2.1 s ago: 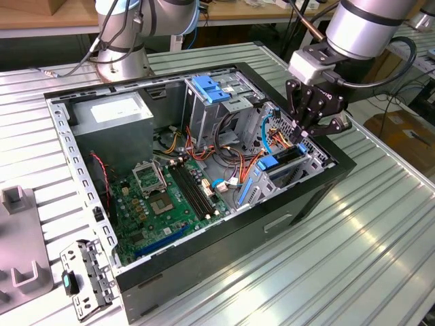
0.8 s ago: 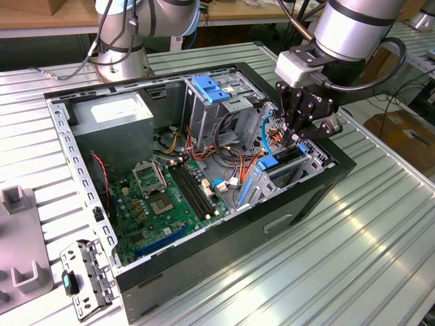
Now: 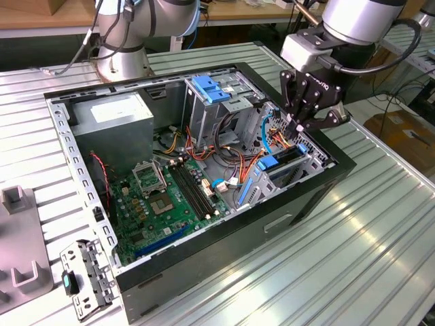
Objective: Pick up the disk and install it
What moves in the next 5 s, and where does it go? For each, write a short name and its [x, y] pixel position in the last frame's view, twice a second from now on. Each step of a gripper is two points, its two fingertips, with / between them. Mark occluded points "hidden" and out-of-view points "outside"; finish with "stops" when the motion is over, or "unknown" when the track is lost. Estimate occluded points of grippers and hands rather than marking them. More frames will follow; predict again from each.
gripper: [293, 133]/[293, 134] [295, 125]/[295, 125] [290, 121]/[291, 121] [284, 113]/[284, 114] [280, 107]/[280, 107] [278, 107]/[279, 107] [276, 108]/[276, 108] [274, 107]/[279, 111] [275, 108]/[281, 112] [279, 111]/[284, 115] [279, 113]/[284, 117]

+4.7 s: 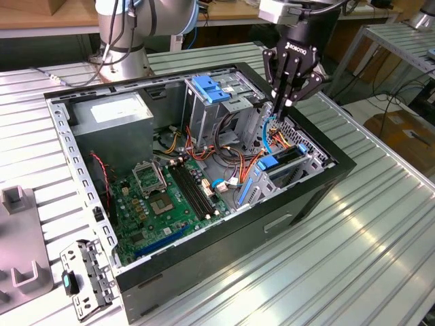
gripper: [279, 112]/[284, 116] [278, 114]/[284, 118] [278, 118]/[284, 121] [280, 123]/[282, 125] [280, 124]/[282, 126] [279, 125]/[281, 127] [274, 127]/[276, 129] [277, 132]/[279, 134] [278, 134]/[280, 136] stops

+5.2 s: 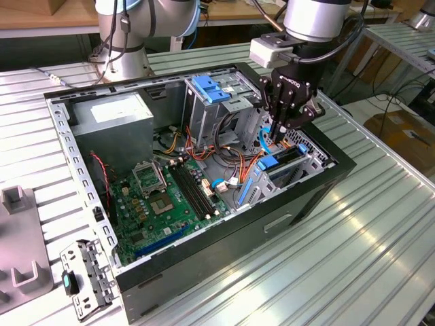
gripper: [277, 136]/[280, 138] [277, 136]/[280, 138] [278, 137]/[280, 139] [279, 139]/[282, 141] [282, 142]/[284, 144] [284, 144]/[287, 146] [285, 145]/[287, 148] stops

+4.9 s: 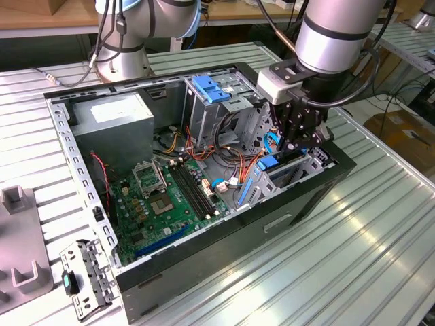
gripper: [285, 148]/[288, 151] [284, 146]/[286, 149] [284, 147]/[286, 149] [283, 150]/[285, 152] [283, 150]/[285, 152] [282, 148]/[287, 153] [285, 142]/[290, 147] [287, 141]/[291, 145] stops

